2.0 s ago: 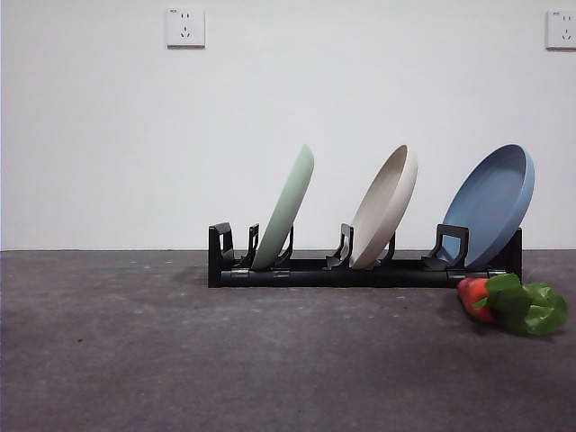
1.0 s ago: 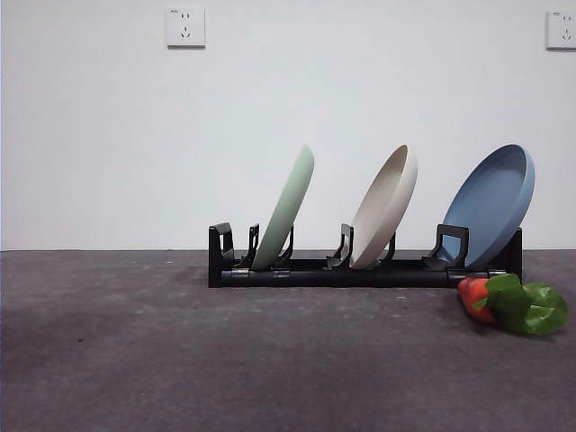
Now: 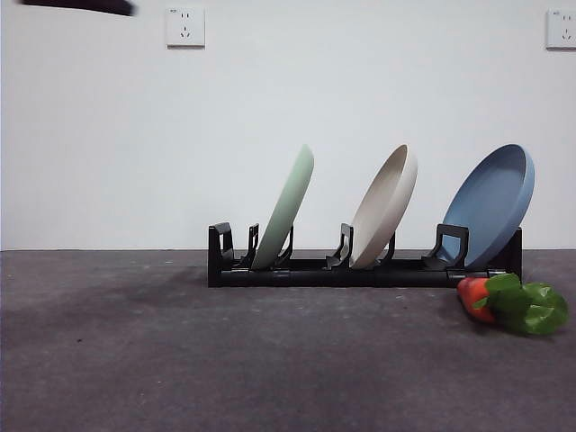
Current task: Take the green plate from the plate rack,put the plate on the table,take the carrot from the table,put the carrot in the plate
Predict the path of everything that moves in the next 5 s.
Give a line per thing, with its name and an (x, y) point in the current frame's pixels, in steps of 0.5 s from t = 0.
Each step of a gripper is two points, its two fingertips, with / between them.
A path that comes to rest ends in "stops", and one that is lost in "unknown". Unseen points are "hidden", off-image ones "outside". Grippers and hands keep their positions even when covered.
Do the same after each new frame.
pale green plate: (284, 207) (284, 207) (284, 207) (285, 206) (267, 97) (251, 77) (274, 251) (294, 315) stops
orange carrot with green leaves: (512, 304) (512, 304) (512, 304) (512, 304) (512, 304) (512, 304) (512, 304) (512, 304) (512, 304) (512, 299) (446, 266)
left gripper: (135, 13)/(176, 0) (264, 121)/(316, 97) (283, 163)/(312, 154) (298, 176)/(311, 178) (281, 58)/(292, 60) (280, 35)/(290, 44) (293, 252)/(305, 277) (301, 291)/(329, 334) (300, 51)/(367, 48) outside outside
right gripper: outside outside outside outside outside outside outside outside (468, 219)/(554, 242) (468, 302)/(530, 296) (420, 269)/(456, 261)

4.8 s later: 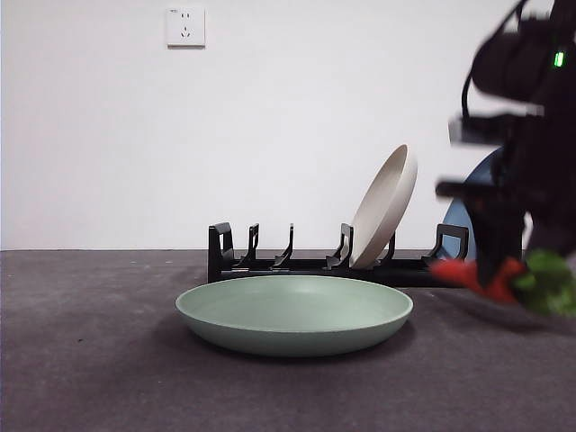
orange carrot with green leaves: (509, 283) (340, 238) (332, 275) (325, 304) stops
right gripper: (484, 288)/(518, 278) (314, 237)/(352, 233) (291, 239)/(355, 251) (317, 191)/(404, 231) (464, 20)/(560, 117) outside outside outside outside outside outside

